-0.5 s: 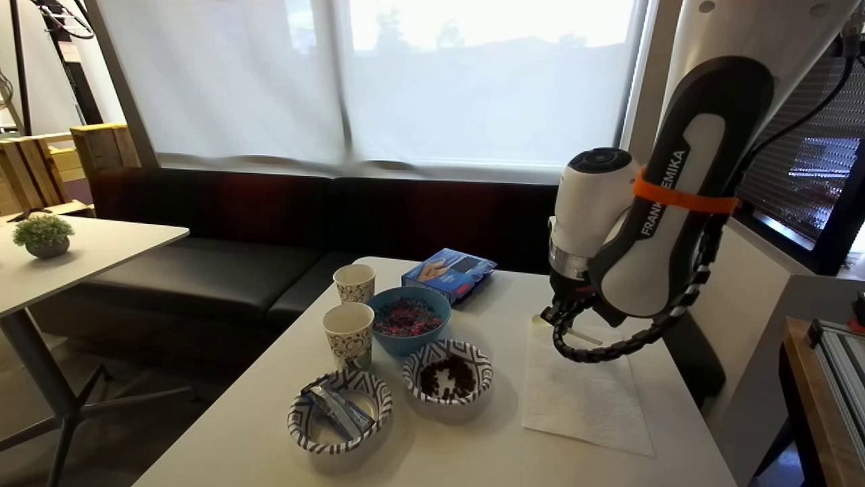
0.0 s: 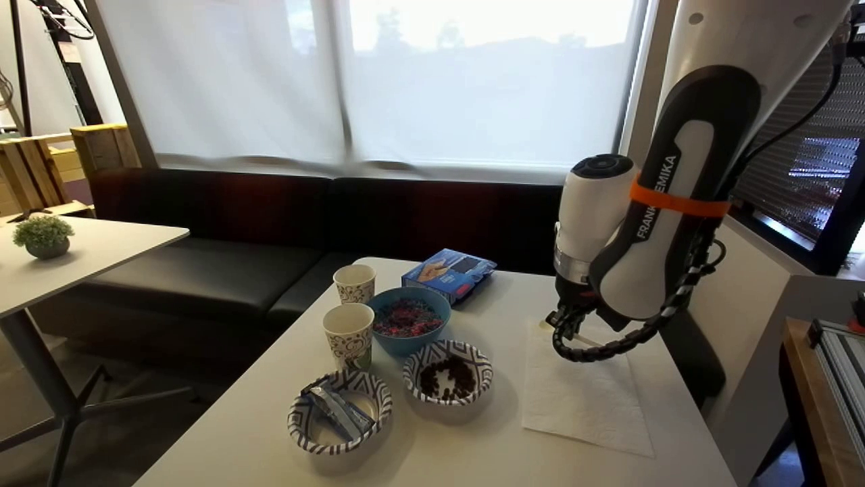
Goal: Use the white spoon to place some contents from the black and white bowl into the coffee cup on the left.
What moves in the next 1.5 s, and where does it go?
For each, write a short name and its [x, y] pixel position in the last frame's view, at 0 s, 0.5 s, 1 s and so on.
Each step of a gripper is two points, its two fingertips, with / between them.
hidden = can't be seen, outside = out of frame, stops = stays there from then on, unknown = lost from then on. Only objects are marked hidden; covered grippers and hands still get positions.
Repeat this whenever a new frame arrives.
gripper: [571, 334]/[567, 338] [575, 329]/[562, 342] [576, 312]/[552, 341] [561, 293]/[542, 323]

